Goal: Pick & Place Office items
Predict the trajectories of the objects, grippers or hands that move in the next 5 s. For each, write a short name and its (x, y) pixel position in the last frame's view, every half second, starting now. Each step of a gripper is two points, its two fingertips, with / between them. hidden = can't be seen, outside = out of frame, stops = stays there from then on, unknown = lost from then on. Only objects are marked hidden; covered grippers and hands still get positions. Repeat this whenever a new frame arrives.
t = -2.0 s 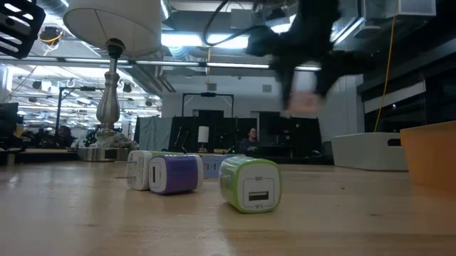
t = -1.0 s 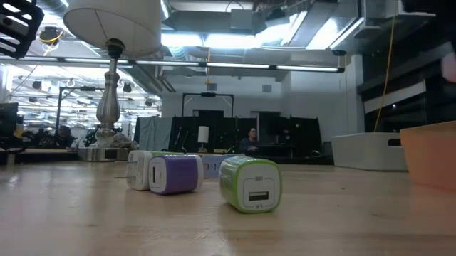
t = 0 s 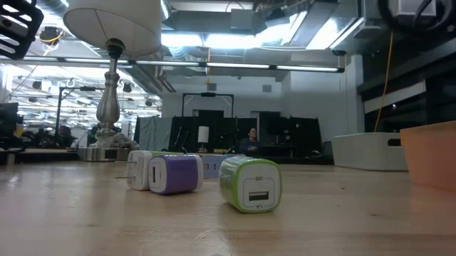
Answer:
light blue charger: (217, 166) (217, 166) (217, 166) (217, 166) (217, 166) (217, 166) (221, 166) (233, 156) (257, 127) (281, 97) (297, 77)
robot's right gripper: outside outside (351, 1)/(400, 26) (198, 49)/(234, 71) (193, 119)/(232, 131) (197, 147)/(235, 154) (199, 148)/(235, 155) (208, 175)/(246, 178) (211, 177)/(243, 178) (224, 160)/(251, 161) (334, 61)/(365, 64)

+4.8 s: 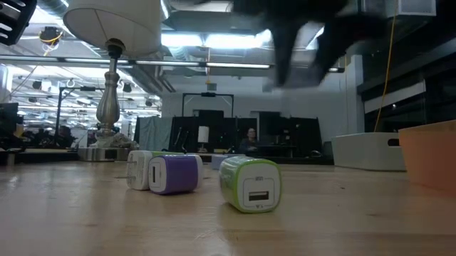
robot's right gripper: (279, 88)/(307, 91) outside outside outside outside (304, 39)/(342, 55) (220, 85)/(245, 94) (215, 143)/(243, 146) (211, 150)/(239, 153) (211, 175)/(239, 175) (214, 173)/(233, 174)

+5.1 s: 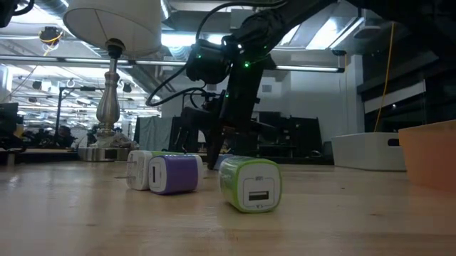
light blue charger: (229, 162) (218, 116) (267, 55) (381, 9) hidden hidden hidden hidden hidden hidden hidden
robot's left gripper: outside outside outside outside outside outside outside outside (110, 76)/(69, 48) (144, 99)/(131, 82) (148, 107)/(145, 92)
robot's right gripper: (213, 171)/(232, 173) (193, 125)/(213, 131) (239, 66)/(264, 74) (349, 10)/(385, 26) outside outside outside outside (322, 75)/(382, 102) (293, 62)/(343, 86) (265, 32)/(313, 66)

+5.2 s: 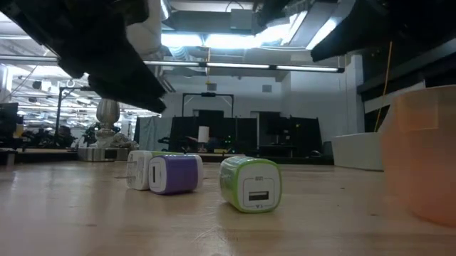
green and white charger: (155, 170) (153, 169) (150, 169) (152, 165) (158, 157) (164, 150) hidden hidden hidden (323, 6) (420, 1)
robot's left gripper: (163, 109)/(163, 98) (169, 150)/(180, 151) (146, 163)/(156, 169) (141, 174)/(147, 184) (152, 171)/(156, 177) (171, 162)/(173, 168) (207, 93)/(212, 90) outside outside (338, 3)/outside outside
robot's right gripper: (260, 25)/(307, 59) (269, 40)/(314, 67) (277, 42)/(321, 68) (277, 42)/(320, 68) (275, 42)/(316, 66) outside outside outside stops

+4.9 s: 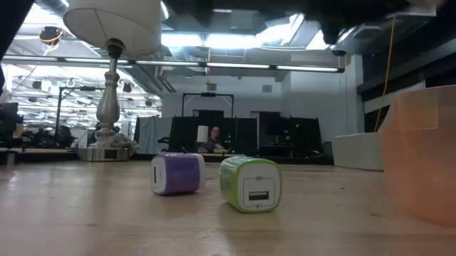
purple and white charger: (178, 174) (178, 174) (178, 174) (178, 174) (178, 174) (178, 174) (178, 174) (176, 174) (217, 141) (303, 60) (402, 35)
robot's left gripper: outside outside (404, 48)/(434, 30) (243, 67)/(247, 53) (170, 132)/(186, 115) (153, 147)/(167, 134) (180, 181)/(200, 184) (180, 184)/(191, 189) (208, 158)/(216, 159) (314, 82)/(327, 69) (407, 27)/(428, 4)

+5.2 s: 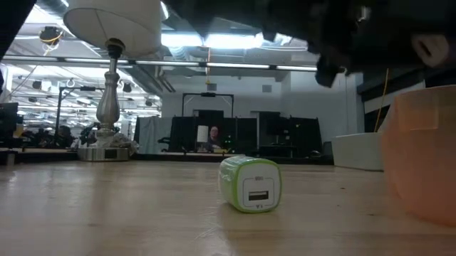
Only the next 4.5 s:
green and white charger: (250, 184) (250, 184) (250, 184) (250, 184) (243, 185) (246, 185) (286, 131) (373, 21) hidden (451, 34)
robot's left gripper: outside outside (436, 84)/(447, 88) (290, 148)/(217, 180) (273, 163)/(215, 185) (258, 201)/(204, 220) (311, 144)/(290, 152) (385, 31)/(380, 26) outside outside

